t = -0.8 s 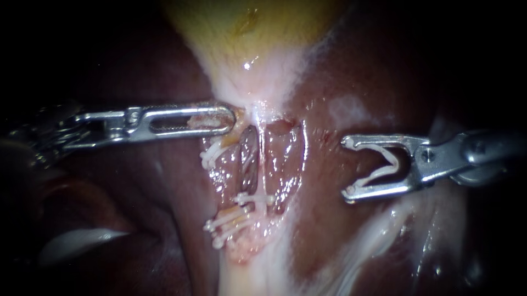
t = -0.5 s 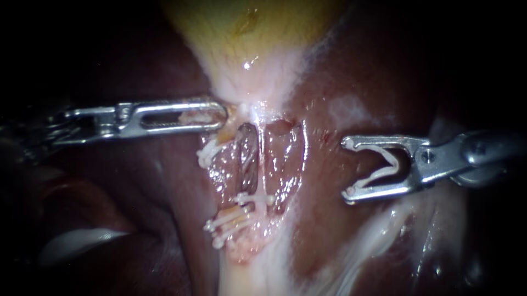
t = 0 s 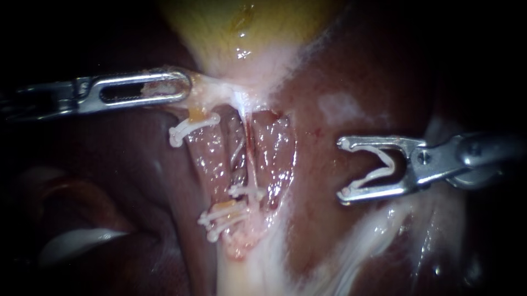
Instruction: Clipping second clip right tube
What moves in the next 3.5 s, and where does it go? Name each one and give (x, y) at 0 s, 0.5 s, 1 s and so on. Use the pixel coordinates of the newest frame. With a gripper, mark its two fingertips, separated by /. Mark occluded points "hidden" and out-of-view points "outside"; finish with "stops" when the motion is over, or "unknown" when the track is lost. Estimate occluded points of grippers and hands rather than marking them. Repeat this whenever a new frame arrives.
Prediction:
white surgical clip: (368, 168) (314, 179) (293, 180) (273, 181) (252, 182) (242, 185) (235, 188) (240, 191)
right gripper: (338, 143)/(338, 197) (287, 160)/(282, 206) (267, 164)/(263, 204) (247, 167)/(243, 203) (227, 171)/(223, 201) (216, 181)/(213, 199) (208, 190)/(206, 198) (212, 192)/(211, 200)

